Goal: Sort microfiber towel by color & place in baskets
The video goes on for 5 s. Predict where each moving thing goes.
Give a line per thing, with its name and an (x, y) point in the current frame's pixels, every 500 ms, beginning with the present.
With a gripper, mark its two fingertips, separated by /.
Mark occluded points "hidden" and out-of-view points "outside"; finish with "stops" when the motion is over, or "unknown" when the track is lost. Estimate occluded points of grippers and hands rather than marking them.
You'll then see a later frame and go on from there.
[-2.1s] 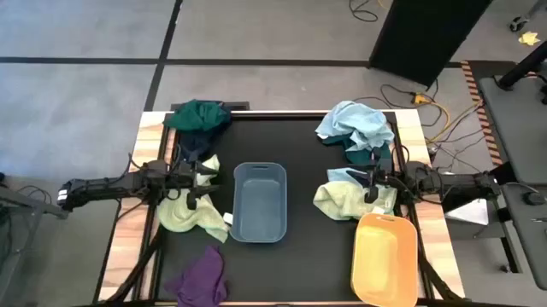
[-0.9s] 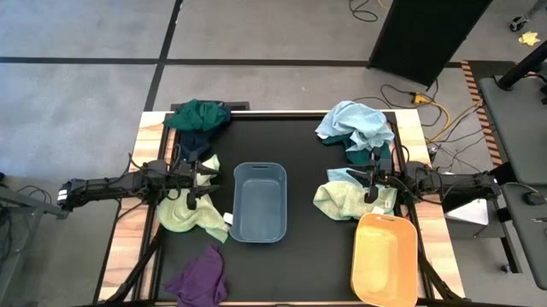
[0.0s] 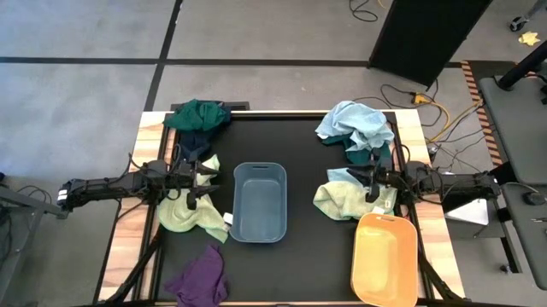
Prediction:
pale green towel: (353, 200) (353, 200) (353, 200) (353, 200) (350, 199) (347, 197) (332, 183) (341, 200) (390, 256) (388, 251) (379, 250)
left gripper: (219, 172)/(220, 187) (219, 172)/(220, 187) (219, 172)/(220, 187) (219, 172)/(220, 187) (219, 171)/(219, 185) (219, 170)/(219, 183) (219, 170)/(219, 181) (220, 169)/(218, 179) (218, 164)/(216, 173) (215, 159)/(210, 168) (214, 162)/(211, 174)
right gripper: (346, 171)/(349, 165) (346, 157)/(351, 149) (324, 188)/(321, 175) (332, 195)/(327, 182) (331, 192)/(327, 182) (330, 189)/(327, 182) (328, 176)/(326, 172) (348, 192)/(345, 188) (383, 246)/(378, 242) (371, 249)/(366, 244) (359, 251)/(351, 245)

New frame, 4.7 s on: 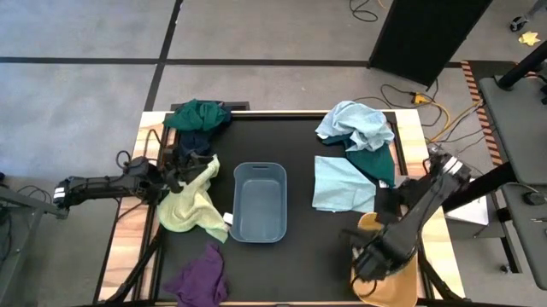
pale green towel: (377, 244) (381, 254) (381, 255) (383, 254) stops
small light blue towel: (344, 186) (344, 186) (344, 186) (344, 186) (344, 186) (344, 186) (344, 186) (344, 186) (345, 188) (346, 190) (337, 197)
left gripper: (213, 159)/(208, 167) (215, 165)/(213, 178) (217, 167)/(215, 178) (216, 170)/(214, 182) (211, 167)/(209, 180) (207, 175)/(202, 188) (205, 199)/(196, 211) (203, 213)/(197, 225) (201, 207)/(199, 219) stops
right gripper: (357, 245)/(352, 239) (360, 256)/(350, 250) (370, 255)/(361, 248) (379, 255)/(368, 246) (382, 245)/(372, 237) (378, 236)/(371, 225) (349, 215)/(347, 201) (313, 184)/(312, 169) (316, 184)/(314, 169) (321, 183)/(319, 172) (318, 188)/(316, 181)

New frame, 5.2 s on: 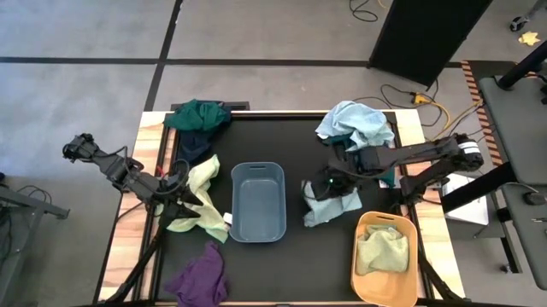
small light blue towel: (332, 200) (330, 205) (330, 206) (332, 206) (331, 208) (361, 234) (388, 226) (412, 219) (395, 246) (382, 263) (375, 261)
left gripper: (203, 204)/(201, 216) (210, 200)/(210, 211) (215, 202)/(215, 212) (215, 199)/(215, 210) (208, 180)/(207, 193) (200, 160)/(202, 175) (201, 150)/(206, 163) (197, 142)/(203, 153) (194, 141)/(198, 152) (194, 138)/(198, 148) (203, 146)/(210, 157)
right gripper: (315, 193)/(314, 187) (323, 204)/(318, 195) (327, 207)/(321, 197) (332, 202)/(329, 197) (342, 196)/(339, 191) (393, 210)/(390, 205) (436, 203)/(432, 199) (462, 213)/(459, 209) (437, 240)/(433, 236) (407, 251)/(403, 246) (378, 260)/(375, 255)

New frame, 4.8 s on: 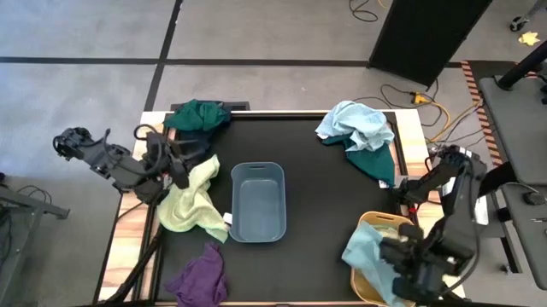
small light blue towel: (377, 263) (373, 257) (373, 262) (373, 268) (373, 273) (378, 275) (384, 277) stops
left gripper: (199, 141)/(205, 152) (209, 153)/(217, 165) (211, 161)/(217, 173) (212, 168)/(218, 180) (213, 173)/(217, 186) (209, 171)/(214, 185) (205, 168)/(209, 182) (195, 161)/(199, 175) (194, 161)/(198, 176) (192, 158)/(196, 174) (185, 146)/(190, 164)
right gripper: (385, 255)/(382, 249) (368, 269)/(364, 263) (371, 267)/(367, 261) (375, 265)/(369, 258) (378, 261)/(370, 253) (378, 260)/(371, 251) (382, 268)/(373, 259) (370, 252)/(363, 239) (341, 198)/(338, 183) (329, 155)/(330, 139) (334, 136)/(335, 120)

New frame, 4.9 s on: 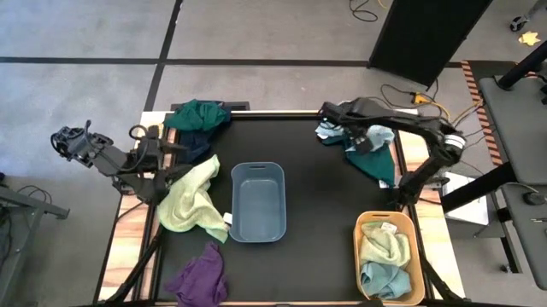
large light blue towel: (356, 125) (355, 125) (355, 125) (355, 127) (328, 142) (348, 213) (395, 249) (434, 215) (441, 233) (415, 269) (393, 271)
left gripper: (188, 149)/(192, 167) (175, 135)/(179, 150) (162, 121)/(166, 133) (157, 120)/(161, 131) (167, 131)/(169, 143) (166, 125)/(168, 133) (168, 123)/(168, 129) (175, 125)/(174, 131) (179, 126)/(177, 132) stops
right gripper: (334, 136)/(335, 119) (333, 135)/(335, 122) (332, 135)/(334, 125) (332, 131)/(333, 125) (330, 137)/(331, 131) (391, 190)/(391, 184) (441, 242)/(438, 238) (496, 187)/(492, 182) (498, 223)/(494, 219) (459, 281)/(455, 278) (424, 272)/(420, 268)

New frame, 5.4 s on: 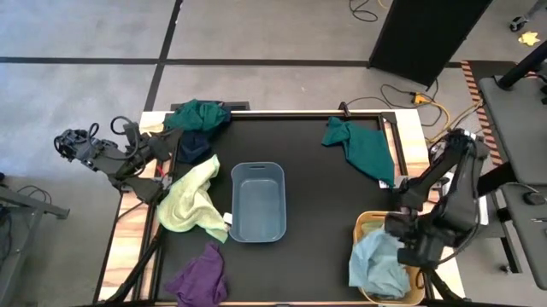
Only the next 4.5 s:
pale green towel with white tag: (193, 202) (193, 202) (193, 202) (193, 202) (193, 202) (193, 202) (193, 202) (194, 202) (199, 195) (242, 171)
left gripper: (182, 130)/(179, 136) (181, 132)/(179, 139) (183, 138)/(181, 146) (184, 139)/(187, 149) (191, 149)/(194, 161) (202, 176)/(204, 189) (209, 187)/(203, 202) (214, 185)/(211, 197) (222, 182)/(220, 189) (249, 162)/(247, 166)
right gripper: (399, 249)/(396, 244) (387, 241)/(383, 235) (373, 269)/(367, 258) (376, 253)/(371, 240) (375, 247)/(371, 233) (376, 232)/(376, 214) (368, 220)/(371, 200) (351, 224)/(358, 203) (348, 216)/(356, 197) (346, 202)/(353, 184)

